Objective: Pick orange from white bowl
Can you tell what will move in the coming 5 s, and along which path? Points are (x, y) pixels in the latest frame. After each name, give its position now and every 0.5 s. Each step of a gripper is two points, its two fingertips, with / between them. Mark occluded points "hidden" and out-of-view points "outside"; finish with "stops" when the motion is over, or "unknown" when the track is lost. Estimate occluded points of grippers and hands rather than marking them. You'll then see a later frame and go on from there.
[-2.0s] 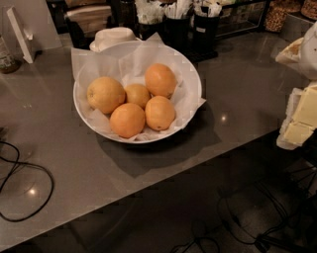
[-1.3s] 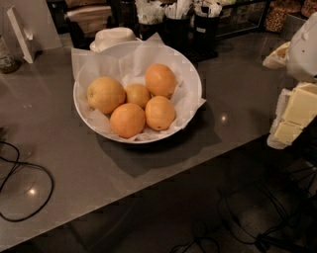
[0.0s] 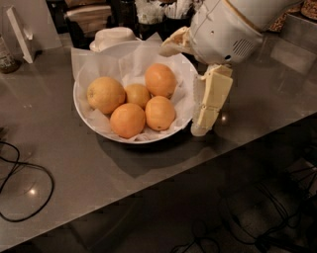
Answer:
robot gripper: (160, 53)/(197, 133) (128, 57)/(169, 133) (99, 61)/(144, 130) (75, 61)/(125, 126) (62, 55)/(113, 121) (55, 51)/(106, 116) (63, 48)/(110, 112) (78, 52)/(120, 106) (78, 59)/(113, 105) (77, 65)/(108, 104) (82, 69)/(109, 106)

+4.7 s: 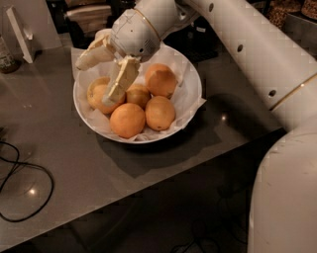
robot gripper: (77, 67)/(106, 103) (84, 71)/(111, 108) (92, 75)/(116, 112) (91, 73)/(113, 110) (91, 71)/(110, 107) (91, 71)/(108, 107) (94, 76)/(109, 112) (96, 77)/(106, 107) (95, 78)/(105, 105) (93, 80)/(104, 105) (91, 81)/(102, 107)

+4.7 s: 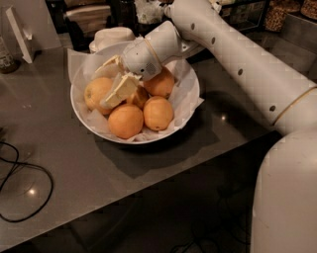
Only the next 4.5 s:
large orange: (103, 96) (102, 95) (102, 95) (101, 94) (101, 94) (100, 94) (100, 94) (101, 90) (108, 80) (117, 68)
robot gripper: (92, 81)/(103, 105) (90, 81)/(101, 108) (88, 82)/(100, 110) (87, 83)/(98, 111) (88, 85)/(97, 110) (88, 85)/(97, 109) (87, 83)/(95, 109) (88, 77)/(96, 106) (88, 56)/(101, 108) (86, 32)/(106, 114)

